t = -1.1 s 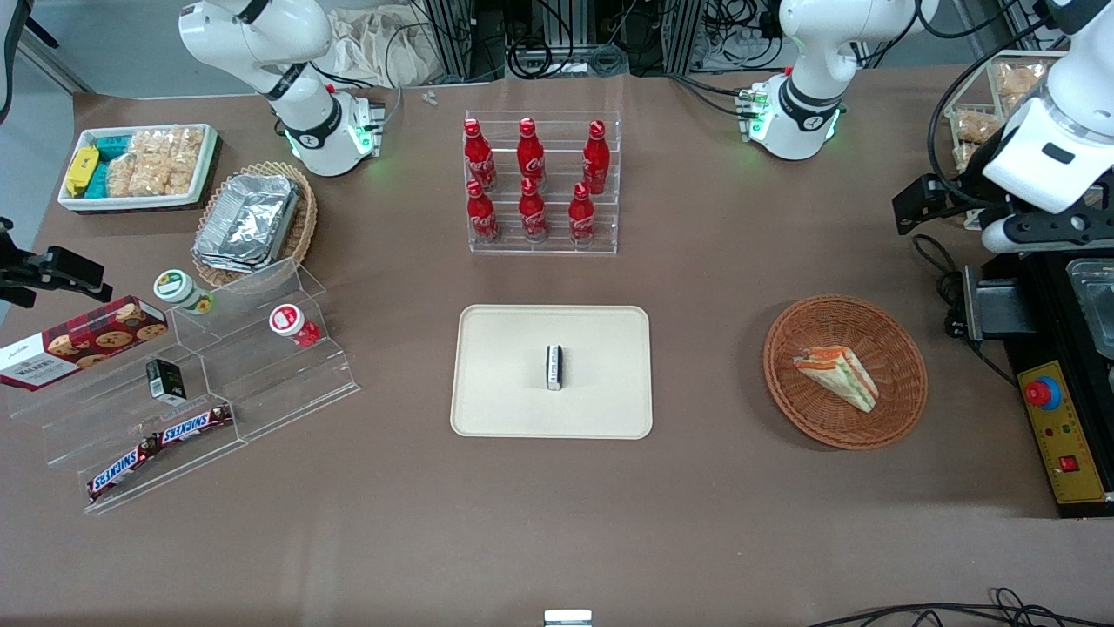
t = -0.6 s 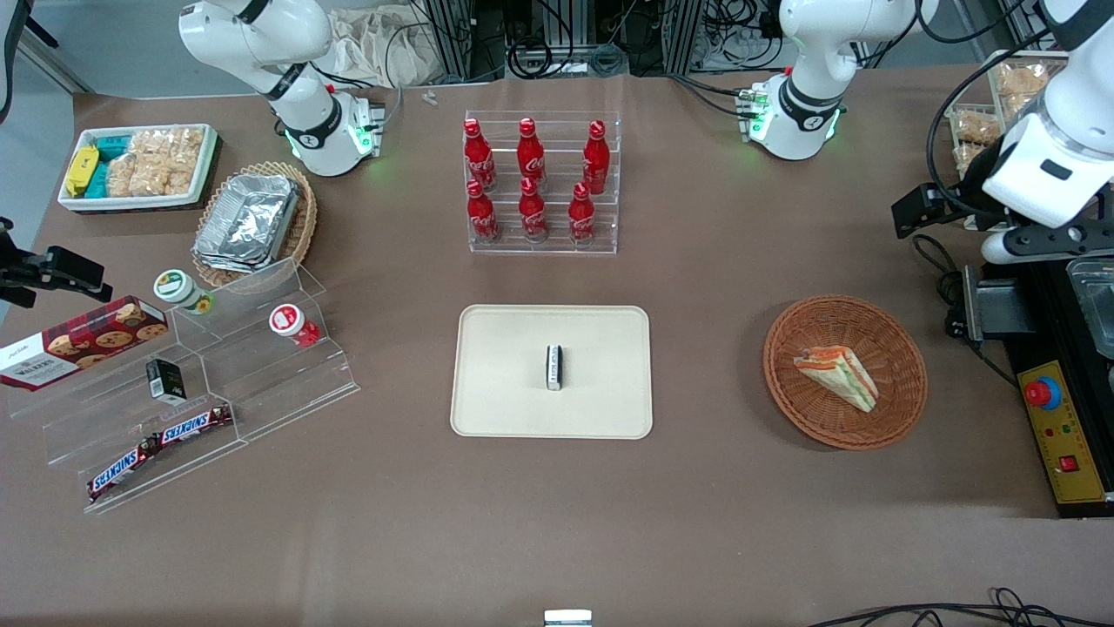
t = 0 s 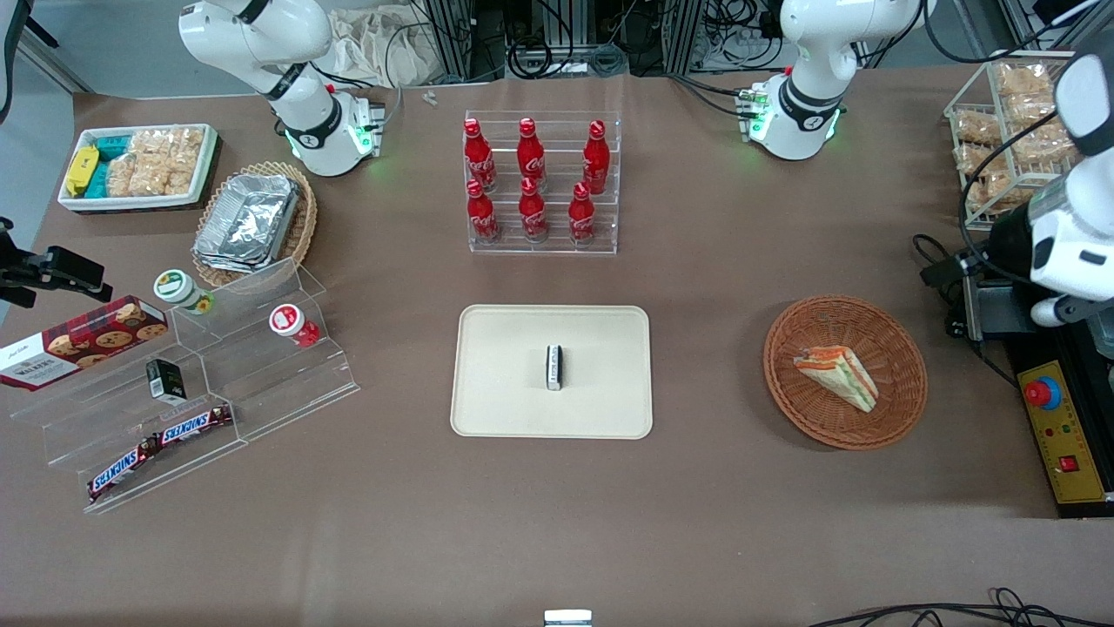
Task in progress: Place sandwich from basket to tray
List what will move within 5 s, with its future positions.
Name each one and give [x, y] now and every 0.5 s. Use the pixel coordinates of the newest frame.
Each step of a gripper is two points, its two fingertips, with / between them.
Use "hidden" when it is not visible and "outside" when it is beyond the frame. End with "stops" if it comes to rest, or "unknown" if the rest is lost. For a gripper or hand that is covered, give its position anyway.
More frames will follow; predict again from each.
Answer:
wrapped triangular sandwich: [839, 376] [839, 376] [839, 376] [839, 376] [840, 377] [840, 378] [821, 357] [727, 346] [650, 359] [633, 366] [630, 367]
gripper: [931, 289]/[985, 264] [890, 333]/[930, 305] [863, 368]/[893, 337] [867, 377]/[894, 342] [839, 383]/[866, 349] [836, 381]/[849, 365] [841, 363]/[848, 356] [709, 322]/[720, 320] [638, 339]/[648, 340] [619, 353]/[640, 355] [644, 371]/[698, 367]

